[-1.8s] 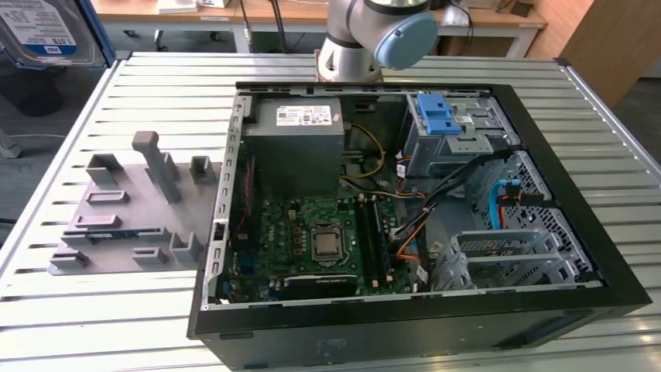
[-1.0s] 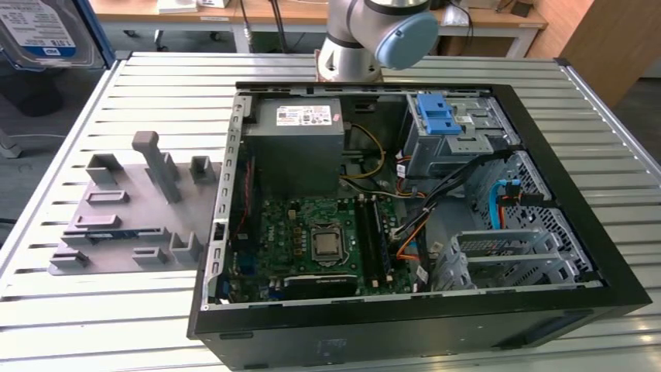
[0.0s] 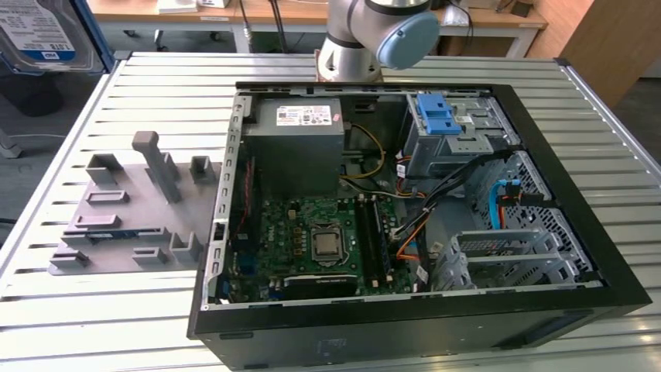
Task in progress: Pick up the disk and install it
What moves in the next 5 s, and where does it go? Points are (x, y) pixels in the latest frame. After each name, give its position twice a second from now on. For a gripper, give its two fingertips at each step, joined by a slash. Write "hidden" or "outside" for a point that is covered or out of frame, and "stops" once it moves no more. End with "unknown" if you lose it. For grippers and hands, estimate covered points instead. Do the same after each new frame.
hard drive in blue caddy: (49, 30) (51, 31) (52, 31) (54, 31) (56, 31) (58, 31) (61, 32) (63, 32) (66, 32) (69, 33) (72, 33)

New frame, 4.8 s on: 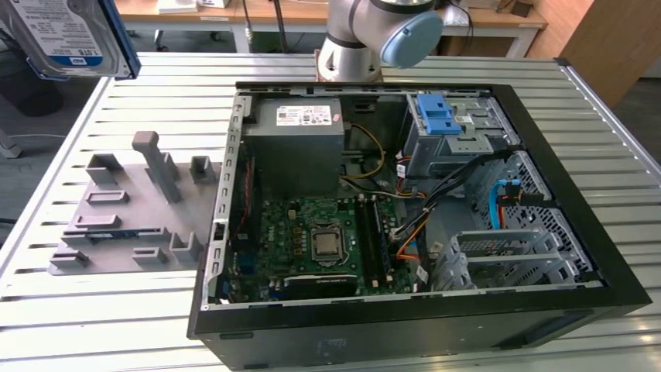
hard drive in blue caddy: (71, 33) (73, 33) (75, 33) (77, 33) (79, 33) (83, 34) (88, 34) (94, 34) (100, 35) (107, 36) (114, 36)

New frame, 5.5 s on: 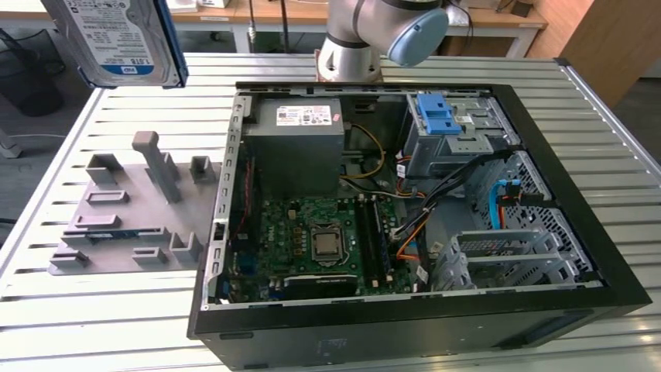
hard drive in blue caddy: (121, 37) (125, 38) (131, 39) (139, 40) (147, 40) (155, 40) (161, 41) (168, 41) (173, 41) (178, 41) (183, 41)
gripper: outside outside outside outside outside/(85, 0) outside/(93, 1) outside/(100, 1) outside/(108, 1) outside/(115, 1) outside/(121, 1) outside/(127, 1)

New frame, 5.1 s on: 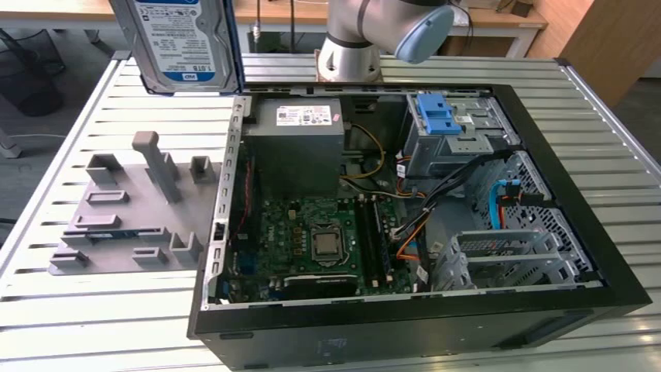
hard drive in blue caddy: (184, 41) (189, 41) (194, 41) (199, 41) (203, 41) (208, 41) (212, 41) (216, 41) (224, 41) (230, 41) (236, 41)
gripper: outside/(129, 1) outside/(135, 1) outside/(141, 2) outside/(148, 2) outside/(152, 2) outside/(157, 2) outside/(161, 2) outside/(167, 2) outside/(175, 2) outside/(182, 2) outside/(188, 2)

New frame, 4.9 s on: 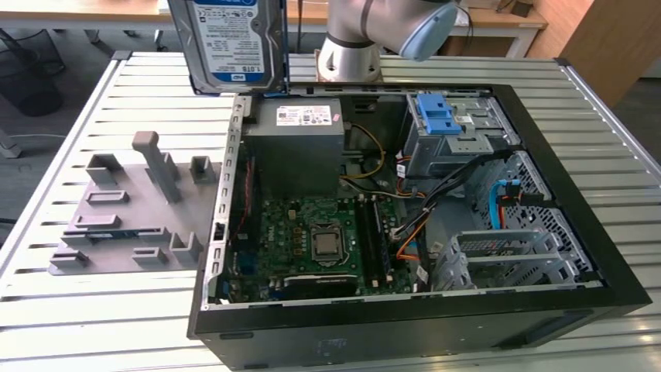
hard drive in blue caddy: (234, 41) (243, 41) (249, 41) (252, 41) (255, 41) (257, 41) (259, 41) (262, 41) (266, 41) stops
gripper: outside/(187, 2) outside/(196, 2) outside/(204, 3) outside/(208, 3) outside/(211, 3) outside/(212, 3) outside/(215, 3) outside/(219, 3) outside/(224, 3) outside/(228, 3) outside/(232, 3)

